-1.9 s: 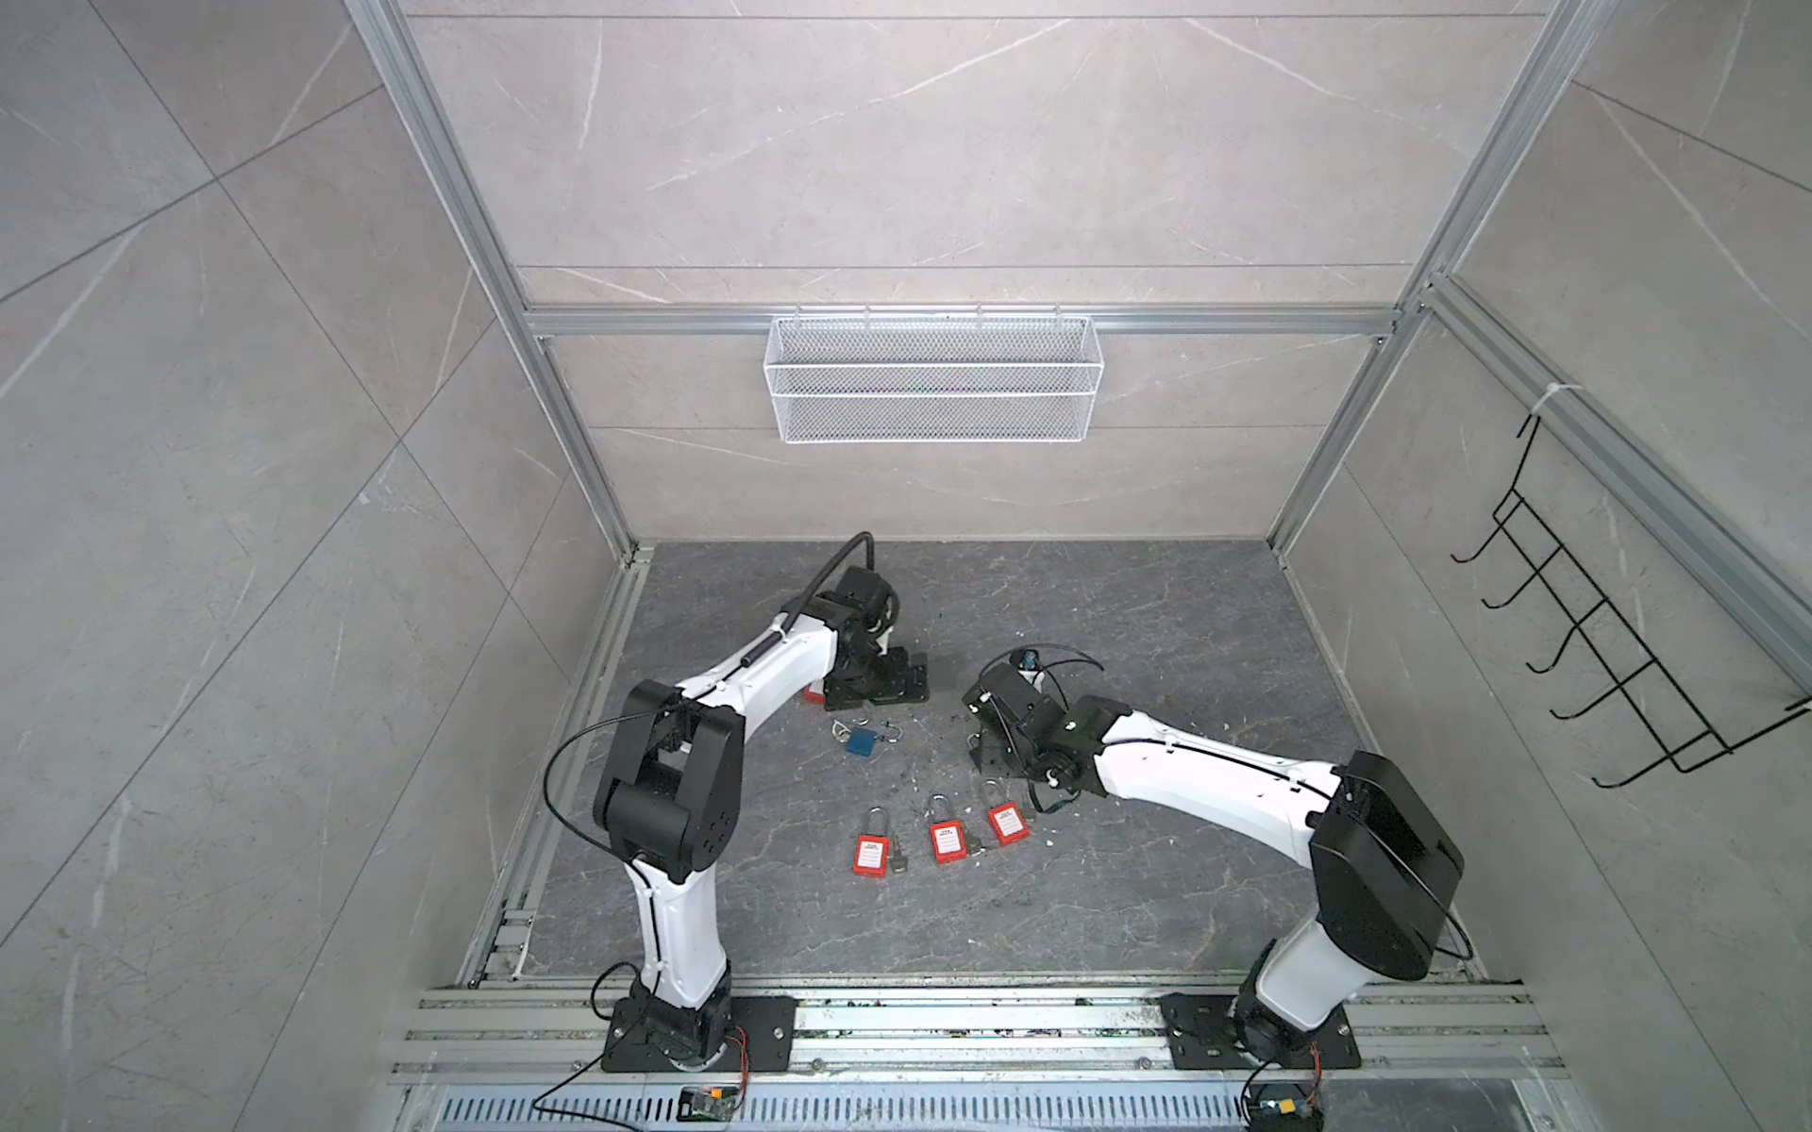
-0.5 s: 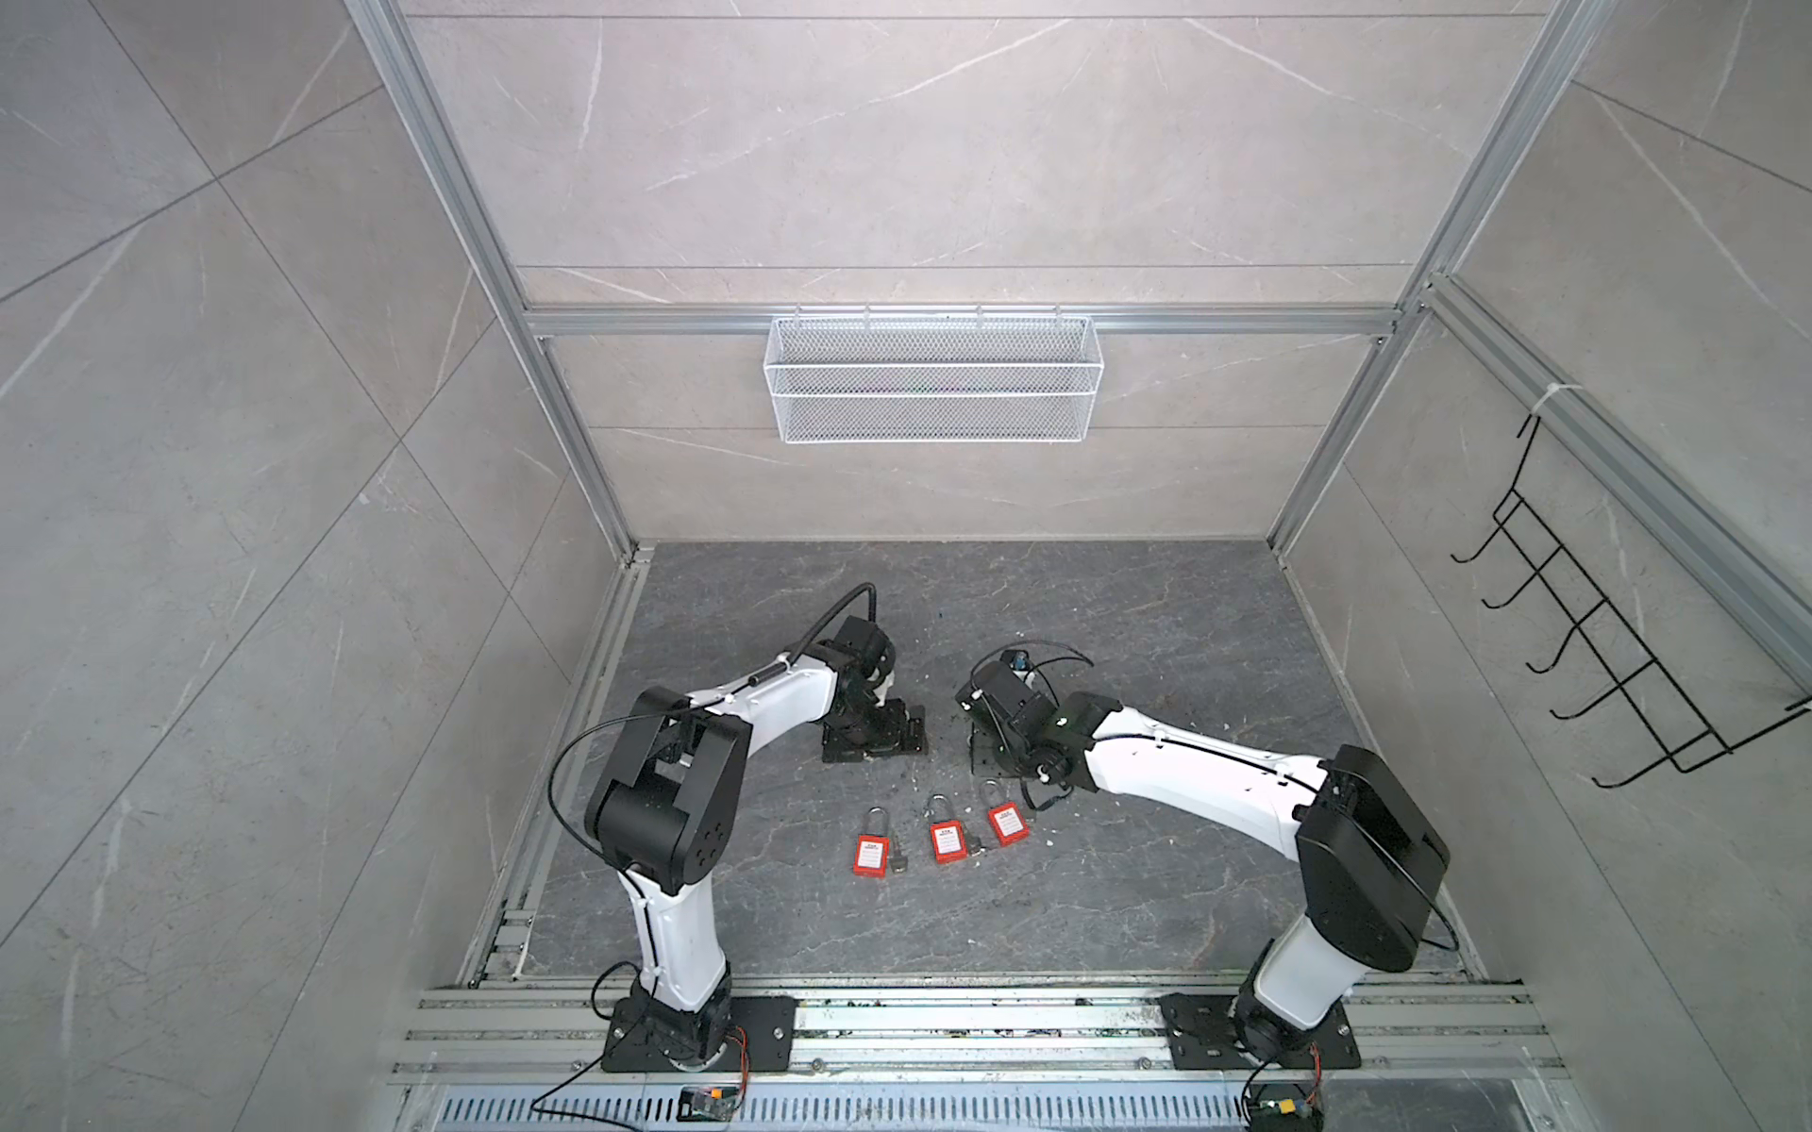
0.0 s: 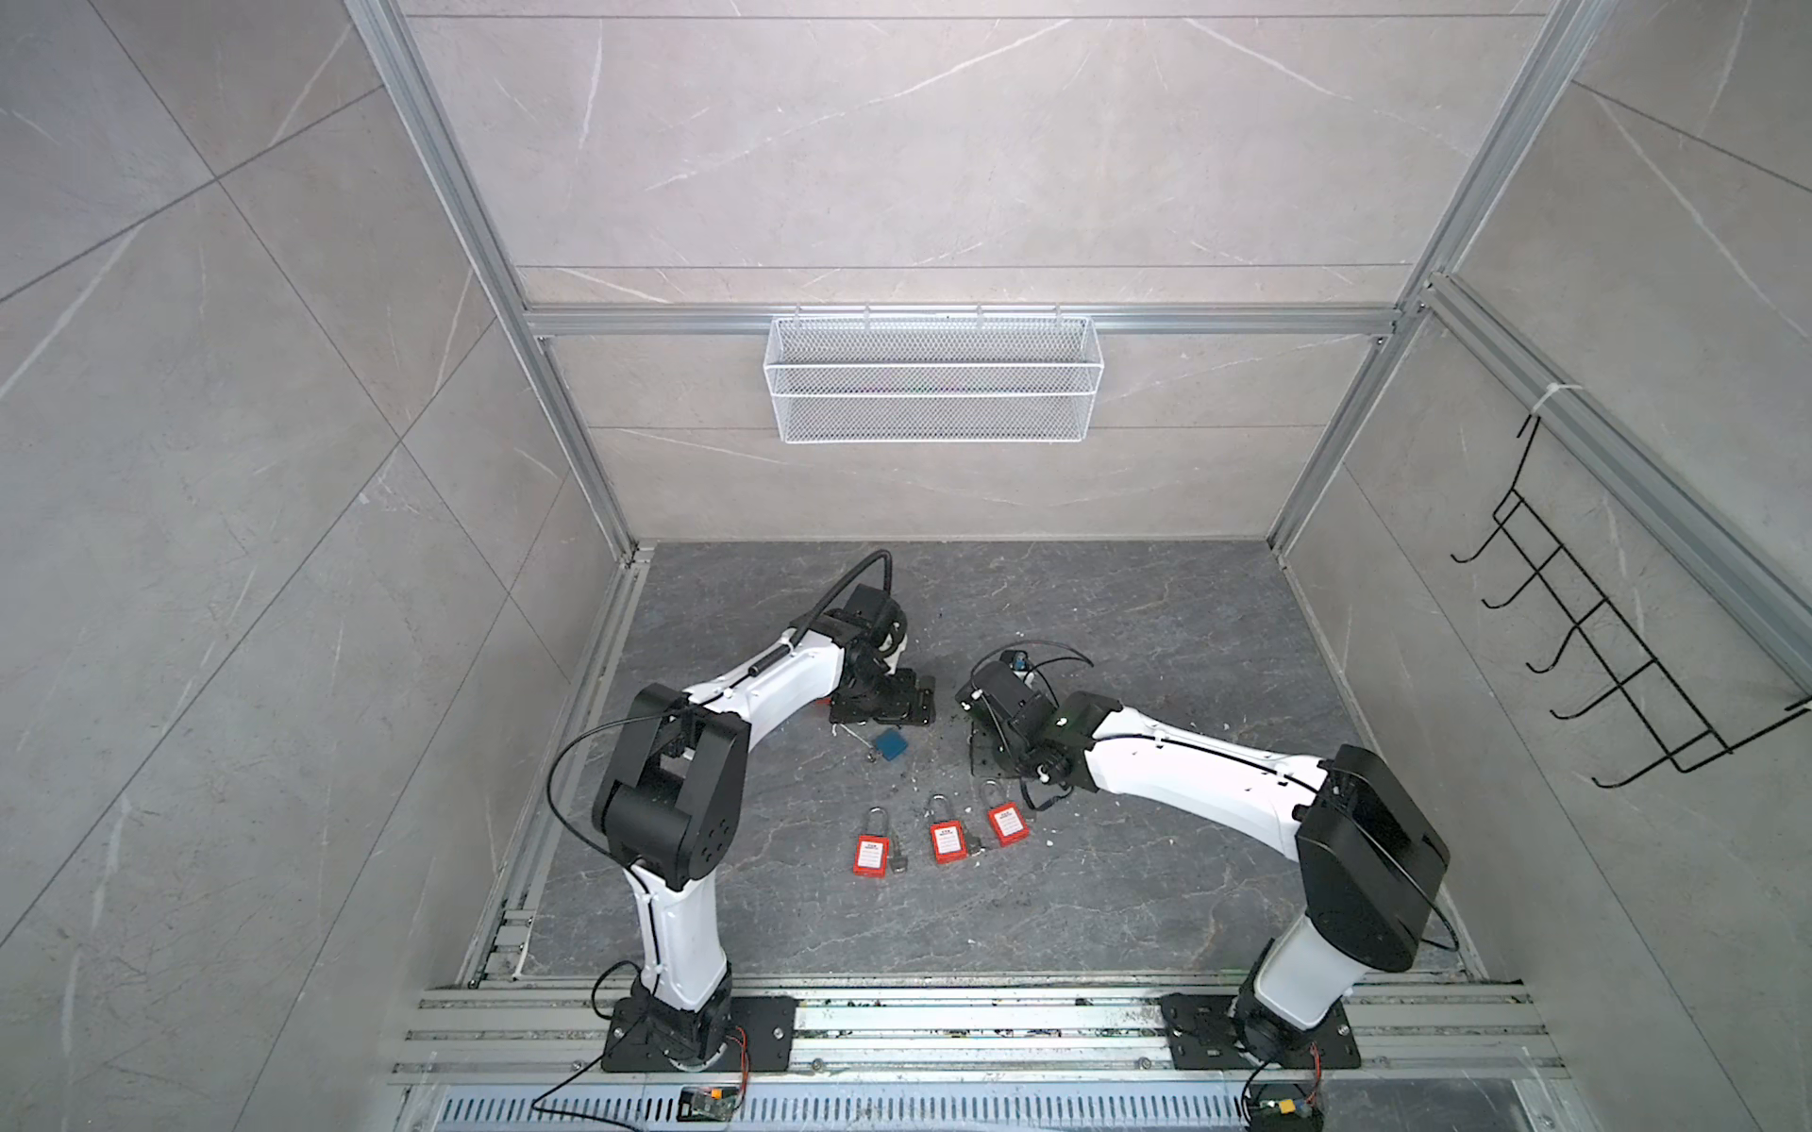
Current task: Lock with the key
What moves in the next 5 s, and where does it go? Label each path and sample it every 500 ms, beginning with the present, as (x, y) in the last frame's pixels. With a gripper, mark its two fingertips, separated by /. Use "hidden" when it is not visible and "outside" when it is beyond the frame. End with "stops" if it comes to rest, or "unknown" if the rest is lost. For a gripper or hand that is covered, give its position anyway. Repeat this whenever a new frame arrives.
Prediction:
blue padlock: (886, 744) (886, 747) hidden hidden (906, 744) (906, 744) hidden hidden hidden (919, 752) (927, 761)
robot's left gripper: (870, 718)/(933, 719) (868, 741)/(929, 745) (889, 752)/(951, 753) (905, 768)/(966, 758) (798, 713)/(856, 686) (781, 746)/(839, 717) (776, 749)/(835, 721) (775, 751)/(834, 726) (784, 720)/(822, 721) (861, 735)/(876, 761) (889, 742)/(898, 775)
robot's right gripper: (978, 747)/(1013, 748) (979, 747)/(1013, 748) (984, 743)/(1030, 748) (992, 738)/(1050, 742) (940, 731)/(993, 728) (889, 744)/(934, 737) (893, 753)/(929, 744) (900, 750)/(923, 742) (906, 717)/(927, 700) (932, 767)/(943, 743) (933, 784)/(944, 760)

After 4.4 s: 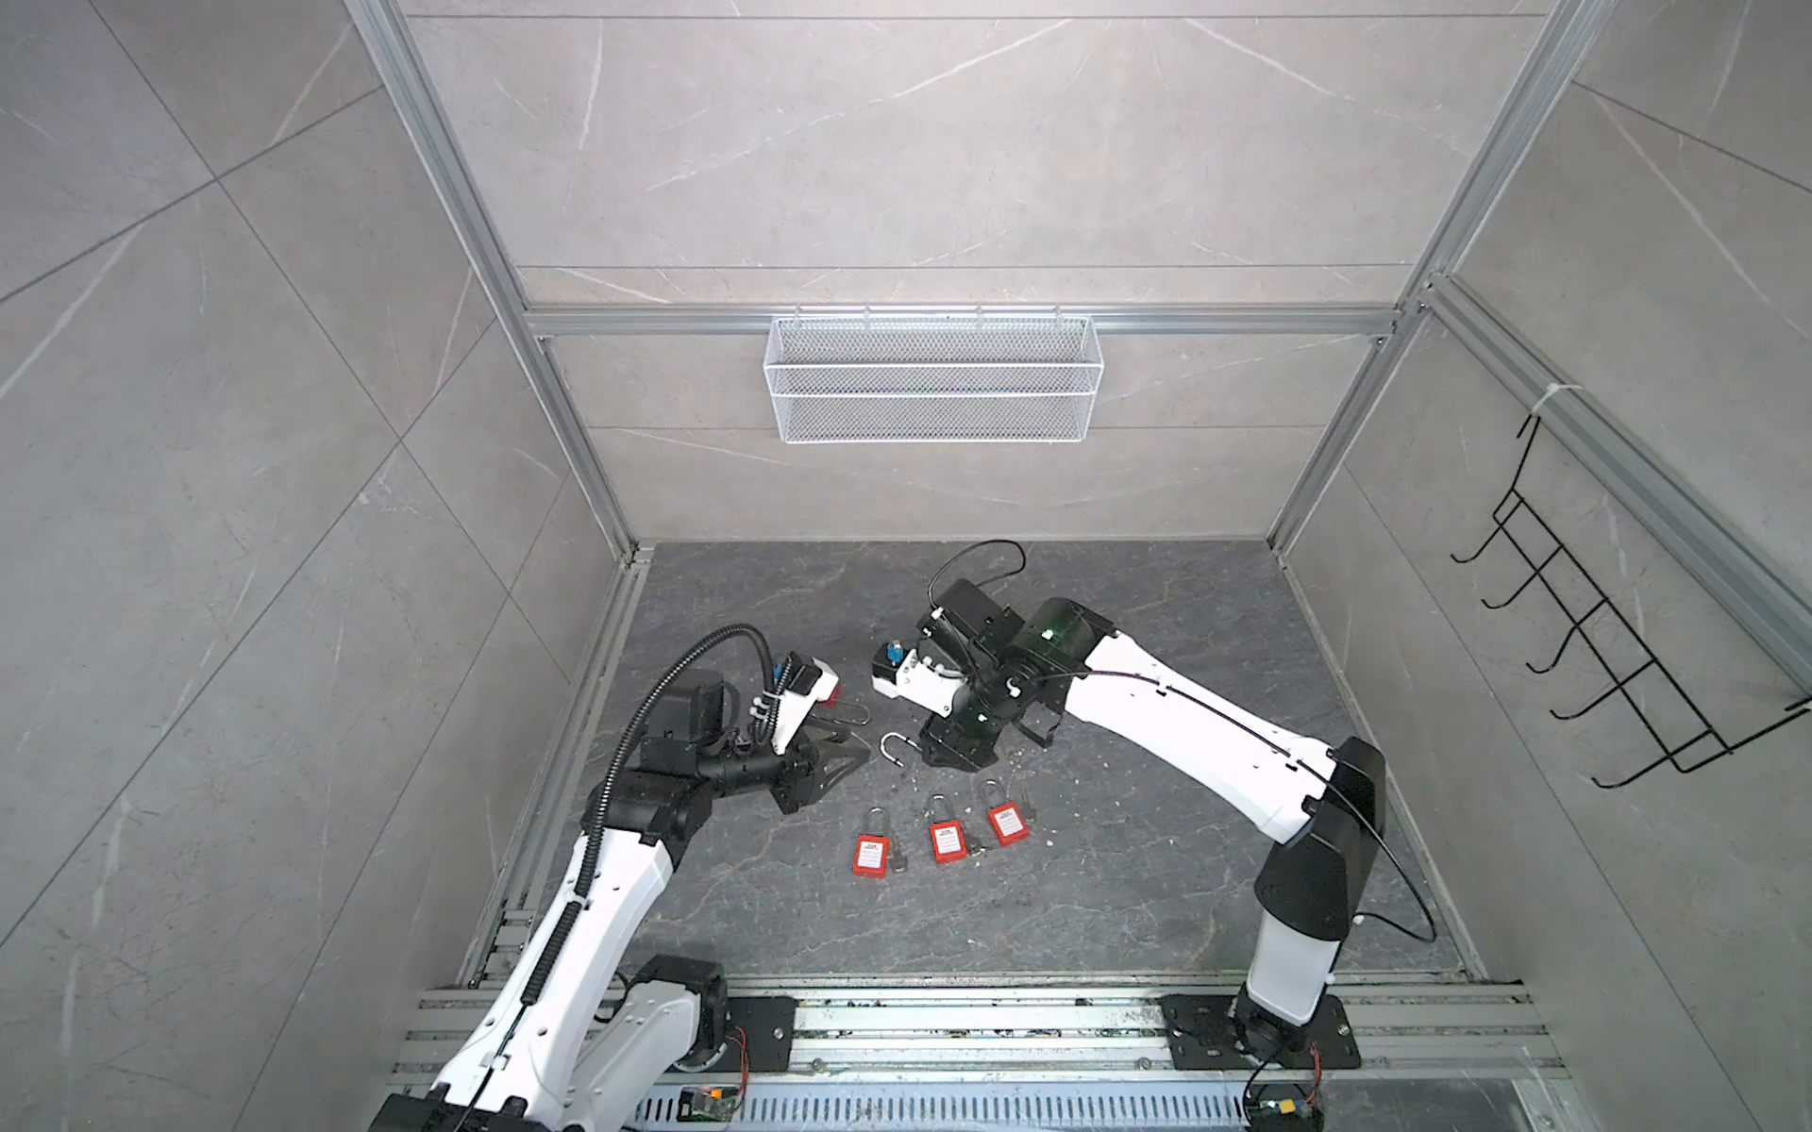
blue padlock: (917, 750) (925, 759) (934, 768) (941, 775) (945, 775) (943, 773) (948, 773) (954, 775) (956, 788) stops
robot's left gripper: (848, 733)/(866, 754) (886, 739)/(896, 771) (892, 752)/(898, 778) (901, 767)/(904, 782) (910, 764)/(912, 784) (913, 764)/(916, 782) (917, 765)/(919, 778) (922, 775)/(923, 779) (927, 790)/(927, 794) stops
robot's right gripper: (930, 759)/(943, 735) (933, 784)/(944, 760) (937, 786)/(947, 761) (947, 790)/(957, 765) (954, 786)/(964, 761) (950, 784)/(959, 758) (953, 782)/(961, 755) (958, 786)/(965, 758) (965, 782)/(972, 737) (975, 809)/(976, 773) (971, 807)/(970, 782)

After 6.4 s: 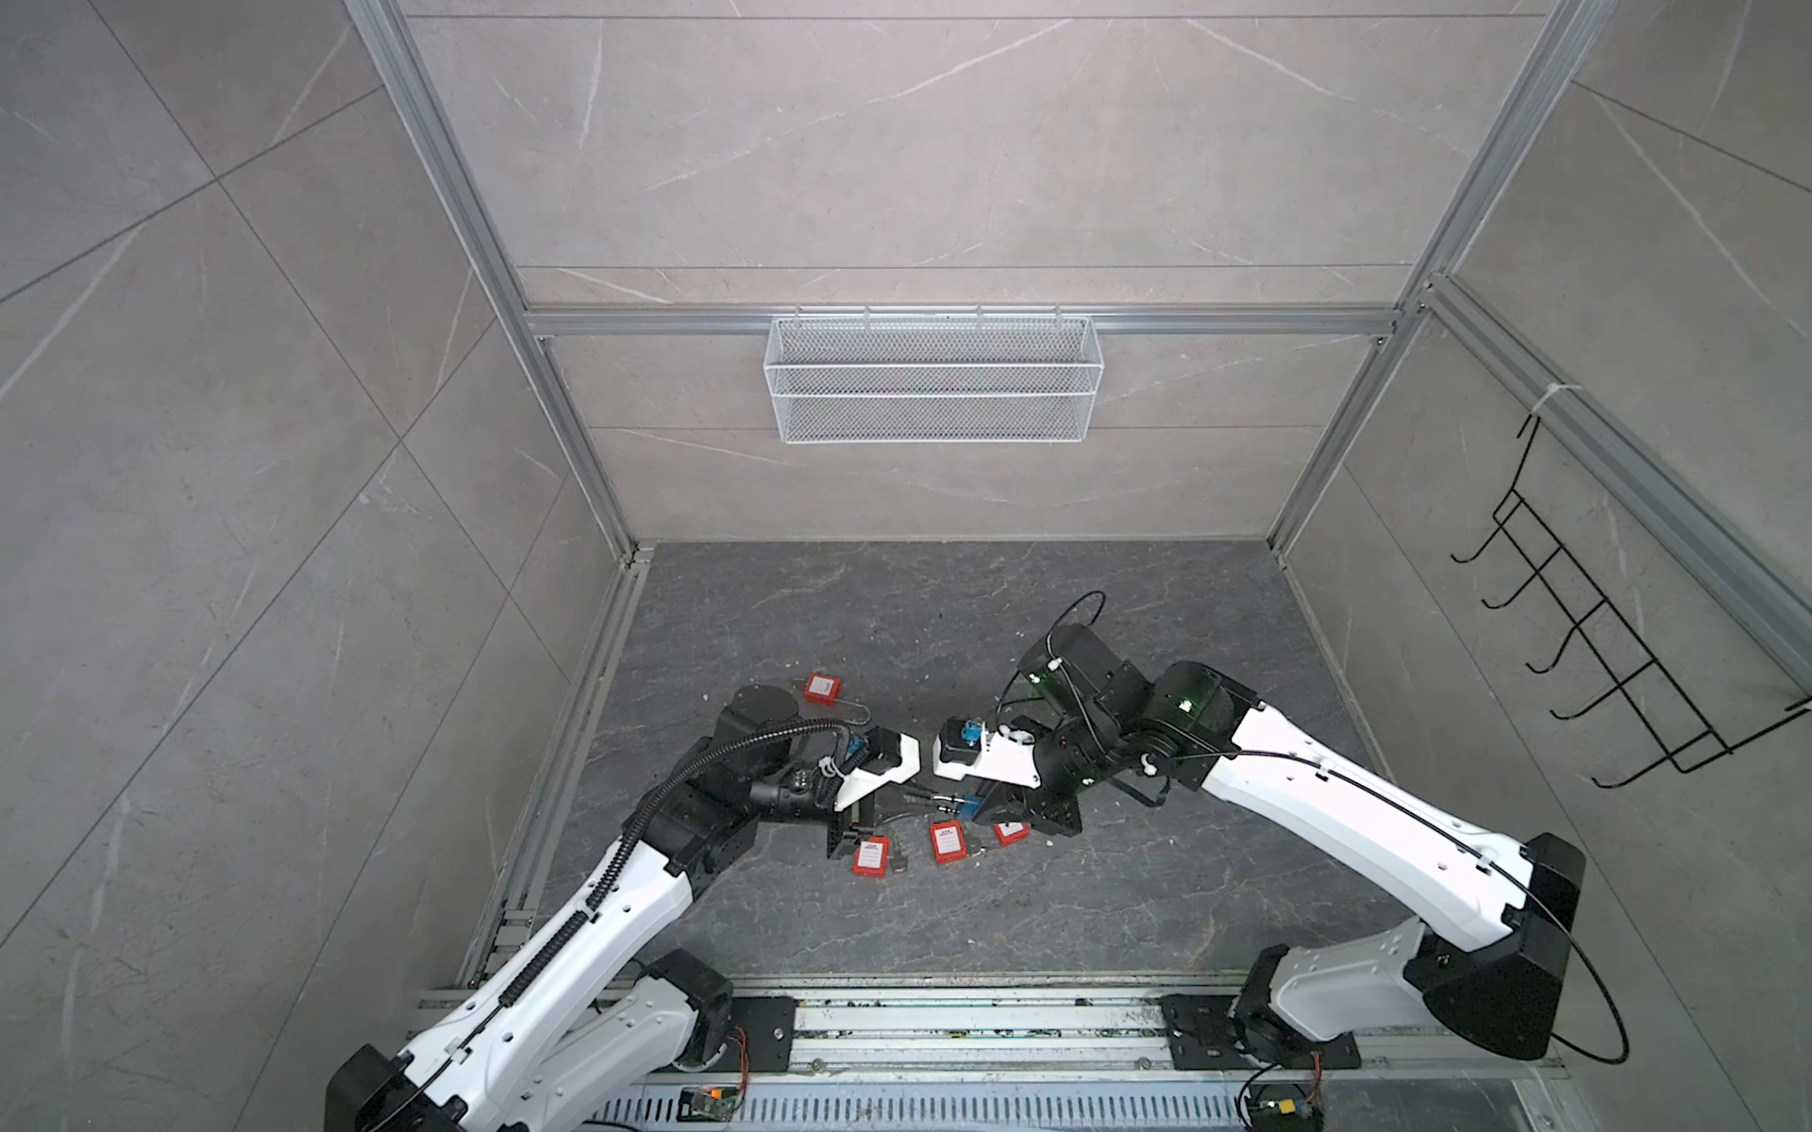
robot's left gripper: (935, 800)/(936, 804) (948, 795)/(949, 799) (955, 792)/(955, 796) (961, 793)/(961, 797) (963, 789)/(964, 793) (967, 788)/(968, 792) (972, 786)/(973, 790) (956, 790)/(957, 794) stops
robot's right gripper: (977, 819)/(976, 806) (985, 815)/(984, 802) (990, 806)/(990, 793) (990, 810)/(990, 797) (988, 807)/(989, 794) (989, 805)/(990, 793) (992, 802)/(993, 790) (983, 807)/(983, 790) (1006, 804)/(1010, 757) (999, 798)/(1001, 768) (1000, 803)/(1001, 789)

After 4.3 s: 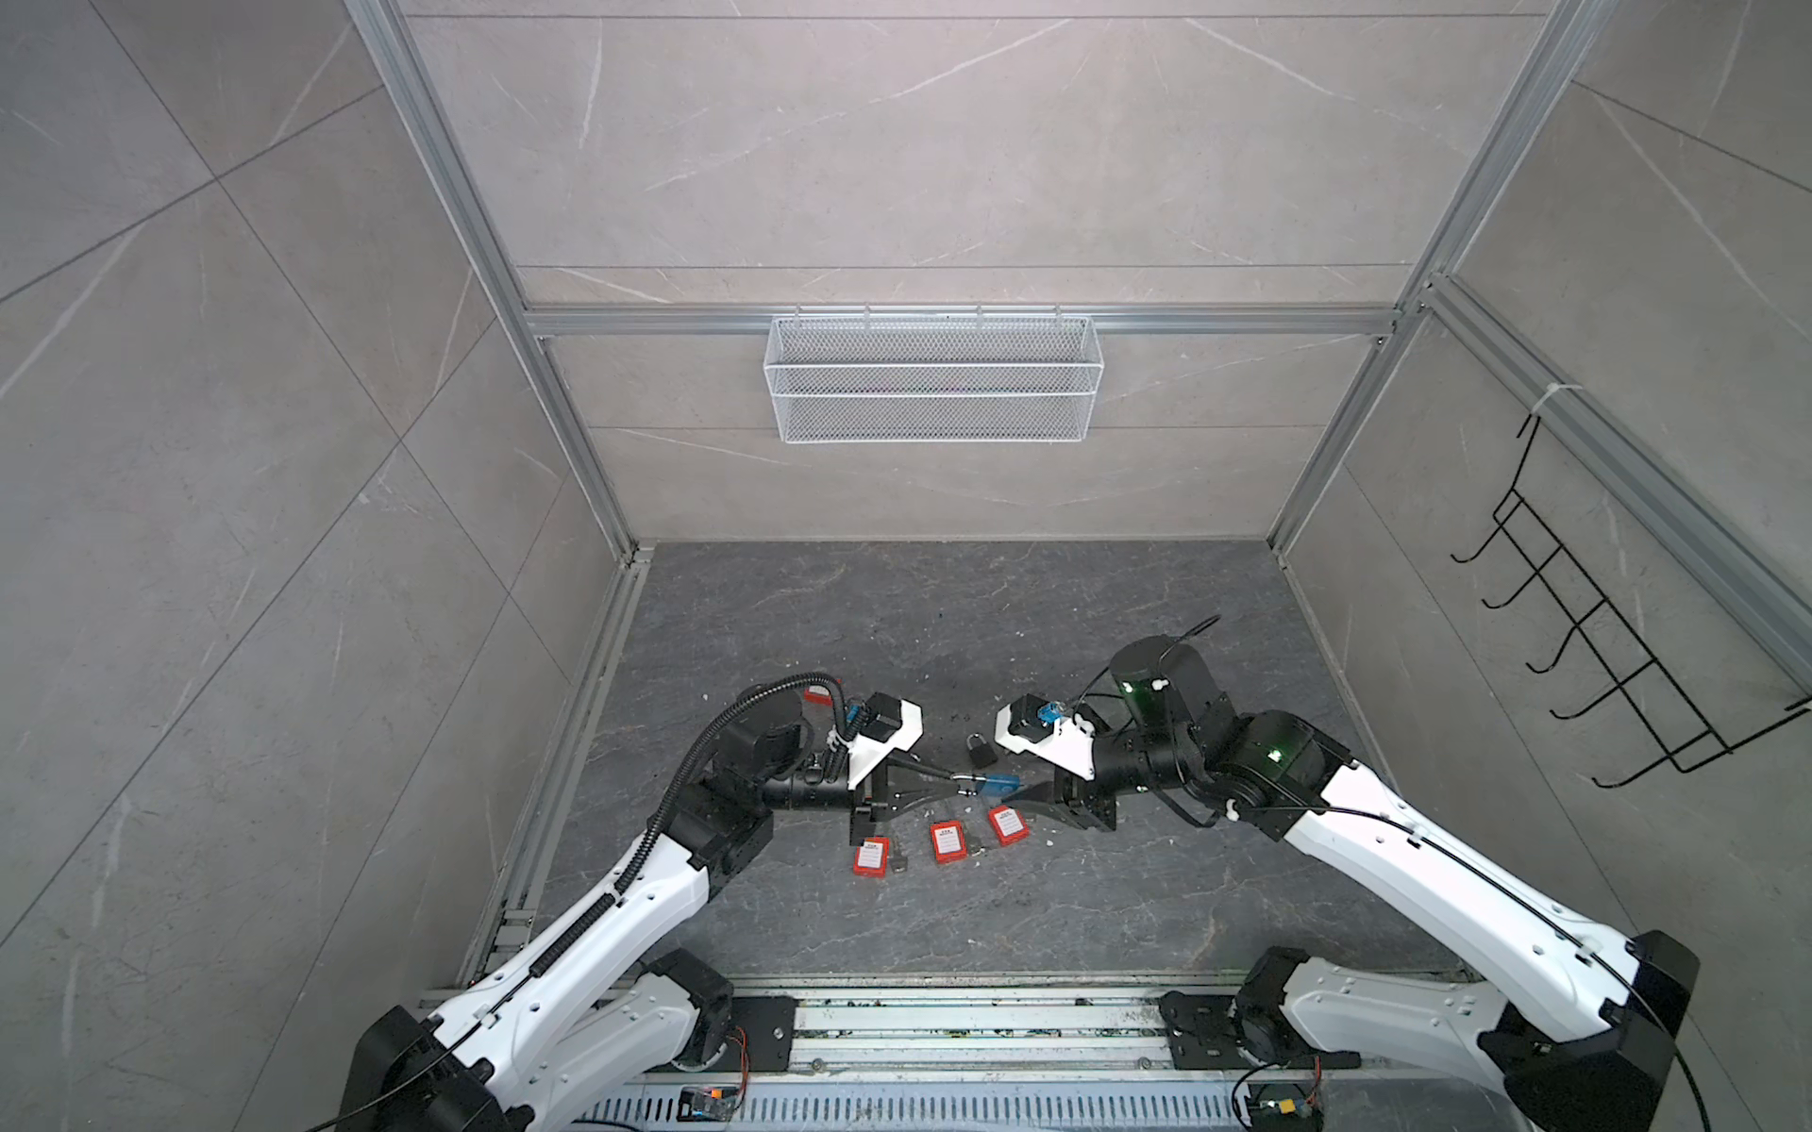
robot's right gripper: (1005, 801)/(1009, 760) (998, 798)/(998, 783) (1000, 808)/(1000, 795) (1004, 808)/(1004, 796) (1004, 810)/(1005, 798) (998, 808)/(999, 797) (986, 804)/(987, 793) (989, 804)/(990, 793) (992, 795)/(994, 784) stops

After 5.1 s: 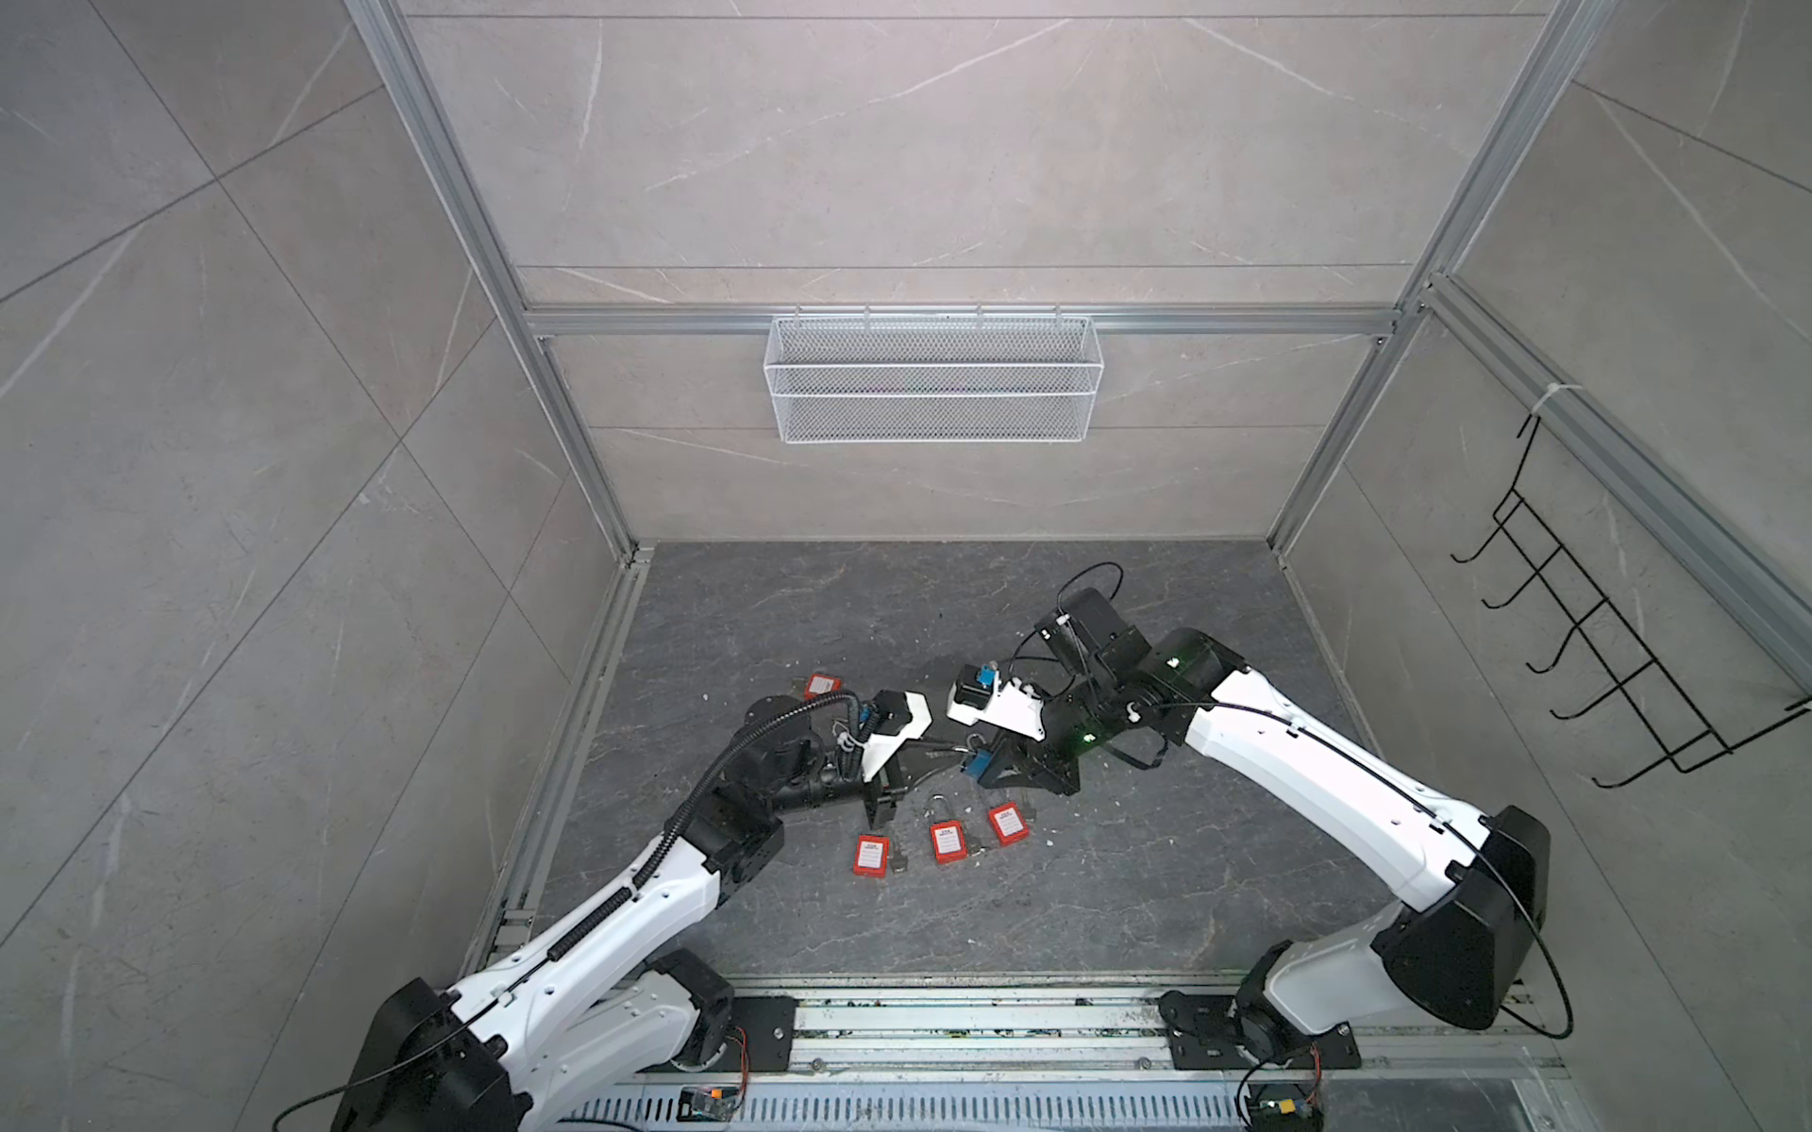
blue padlock: (974, 761) (968, 784) (967, 792) (965, 798) (965, 798) (966, 801) (968, 804) (965, 802) (945, 793) (929, 785) (923, 781)
robot's left gripper: (961, 755)/(963, 760) (943, 776)/(943, 780) (941, 780)/(942, 785) (940, 788)/(941, 792) (940, 787)/(940, 792) (942, 790)/(943, 794) (943, 792)/(944, 797) (945, 788)/(945, 792) (934, 773)/(935, 777) stops
robot's right gripper: (981, 780)/(981, 769) (984, 769)/(987, 734) (1008, 798)/(1011, 771) (997, 804)/(998, 785) (1006, 803)/(1007, 780) (997, 822)/(998, 802) (997, 817)/(997, 804) (1000, 819)/(1000, 817) (1020, 807)/(1020, 806) (1008, 785)/(1008, 785) (1003, 791)/(1004, 791)

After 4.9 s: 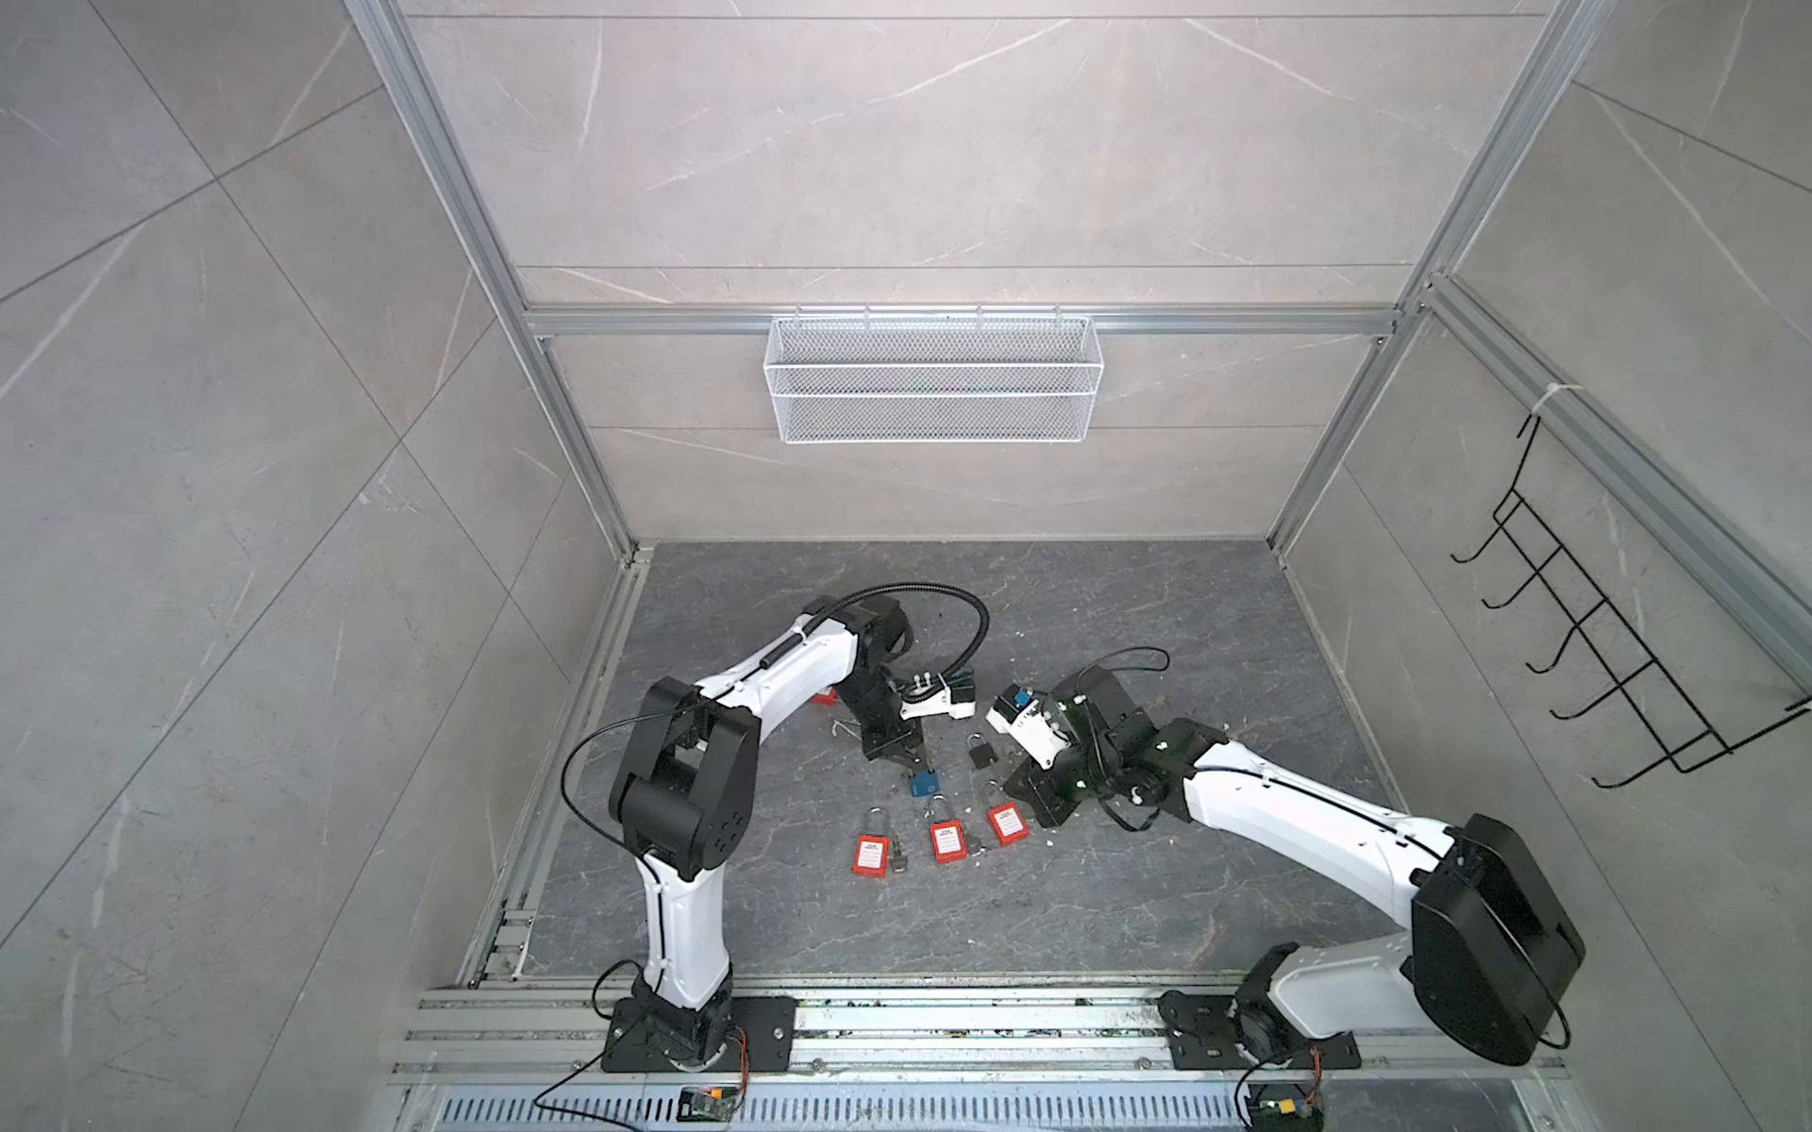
robot's left gripper: (922, 765)/(922, 767) (923, 767)/(924, 771) (913, 737)/(920, 762) (860, 670)/(891, 701) (825, 695)/(867, 716) (811, 709)/(857, 726) (783, 661)/(831, 669) (808, 656)/(848, 661) (809, 683)/(848, 683) (812, 733)/(852, 722) (869, 744)/(909, 738)
robot's right gripper: (1007, 790)/(1007, 789) (995, 797)/(996, 797) (976, 782)/(977, 782) (954, 773)/(955, 773) (952, 782)/(956, 780) (951, 776)/(971, 768) (965, 746)/(997, 736) (978, 737)/(1019, 733) (973, 728)/(1020, 726) (978, 727)/(1049, 732) (984, 728)/(1056, 734)

